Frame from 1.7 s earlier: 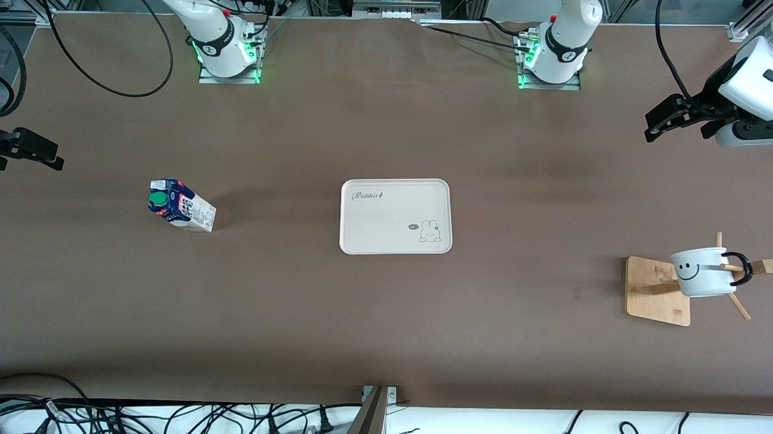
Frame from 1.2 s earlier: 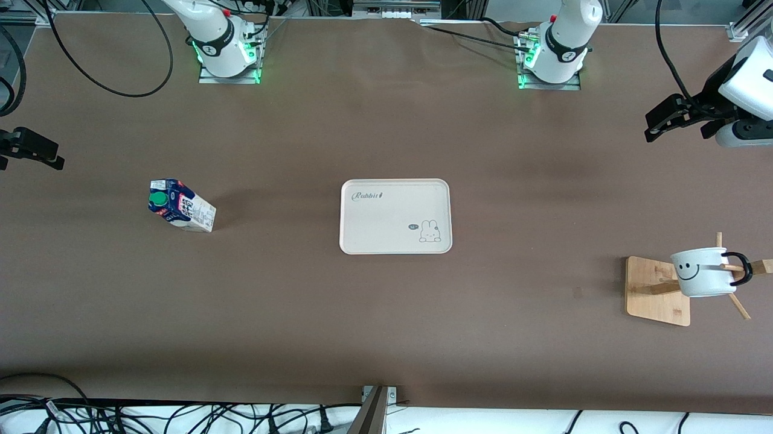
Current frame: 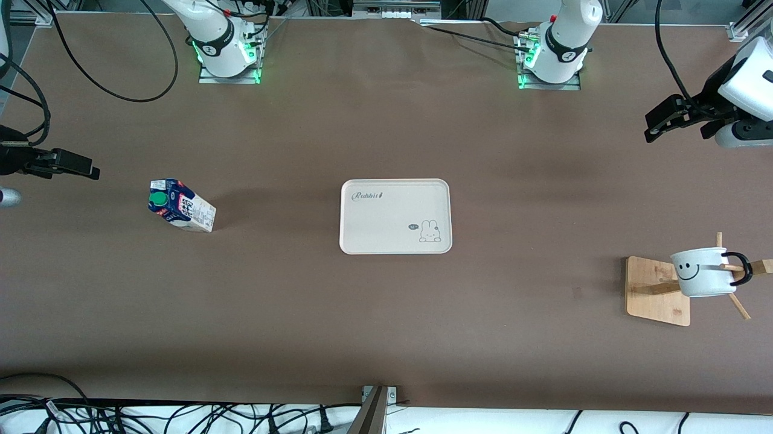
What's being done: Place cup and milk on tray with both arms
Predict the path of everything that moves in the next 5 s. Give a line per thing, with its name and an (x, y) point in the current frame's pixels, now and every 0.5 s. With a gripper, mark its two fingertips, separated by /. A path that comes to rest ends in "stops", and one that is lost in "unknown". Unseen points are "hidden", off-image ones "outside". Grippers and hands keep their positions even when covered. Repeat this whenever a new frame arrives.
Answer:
robot's left gripper: (649, 137)/(700, 135) (652, 139)/(704, 135) (652, 139)/(703, 136) (654, 142)/(705, 138) (657, 145)/(708, 141) (661, 145)/(712, 141) (667, 150)/(719, 145) (676, 168)/(727, 163) (676, 186)/(724, 181) (679, 193)/(728, 190) (678, 191)/(725, 187)
robot's right gripper: (53, 174)/(96, 175) (82, 176)/(122, 175) (99, 185)/(137, 184) (125, 195)/(161, 194) (141, 199)/(176, 199) (141, 198)/(176, 199) (142, 190)/(175, 191) (144, 188)/(177, 189) (141, 192)/(175, 193) (147, 194)/(179, 196) (160, 196)/(172, 196)

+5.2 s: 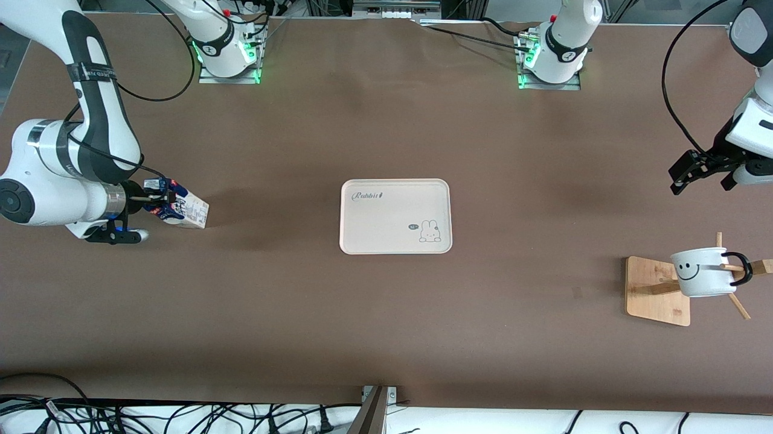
blue and white milk carton: (176, 204) (176, 204) (235, 190) (298, 200) (333, 198) (343, 196) (352, 195) (359, 194) stops
robot's left gripper: (675, 191)/(722, 188) (677, 194)/(723, 190) (667, 209)/(710, 205) (665, 230)/(707, 226) (661, 240)/(702, 236) (659, 251)/(700, 247) (662, 265)/(704, 262) (662, 272)/(696, 270) (665, 275)/(682, 273) (674, 276)/(678, 276) (669, 276)/(673, 276)
robot's right gripper: (160, 196)/(172, 196) (158, 195)/(171, 195) (216, 175)/(230, 174) (282, 183)/(296, 182) (320, 179)/(334, 176) (345, 162)/(359, 158) (344, 177)/(357, 174) (350, 184)/(363, 181) (350, 185)/(364, 183) (336, 183)/(371, 178) (215, 156)/(263, 158)

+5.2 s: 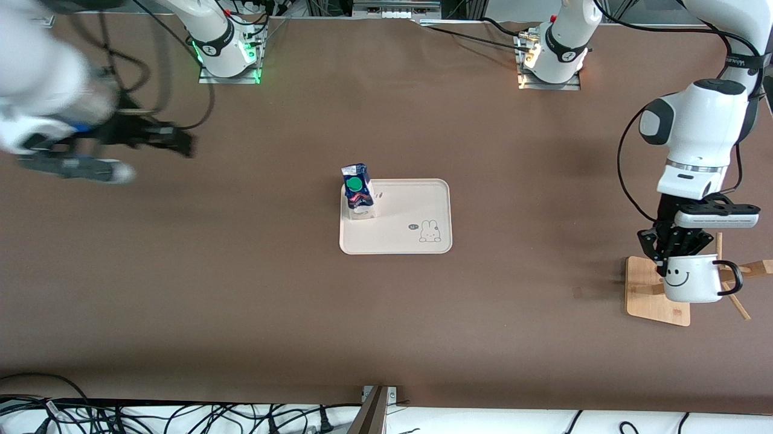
white smiley mug: (697, 278) (625, 264) (543, 245) (473, 227) (448, 212) (442, 210) (437, 207) stops
robot's left gripper: (662, 276)/(666, 276) (599, 259)/(603, 260) (526, 223)/(530, 224) (448, 209)/(451, 209) (428, 196)/(431, 197) (424, 182)/(427, 184) (420, 189)/(423, 191) (419, 194)/(422, 196) (408, 192)/(429, 205) (436, 183)/(472, 201) (612, 172)/(659, 179)
robot's right gripper: (140, 144)/(189, 153) (54, 155)/(103, 172) (27, 143)/(69, 160) (27, 145)/(74, 152) (31, 142)/(79, 147) (32, 142)/(79, 147) (24, 145)/(75, 146) stops

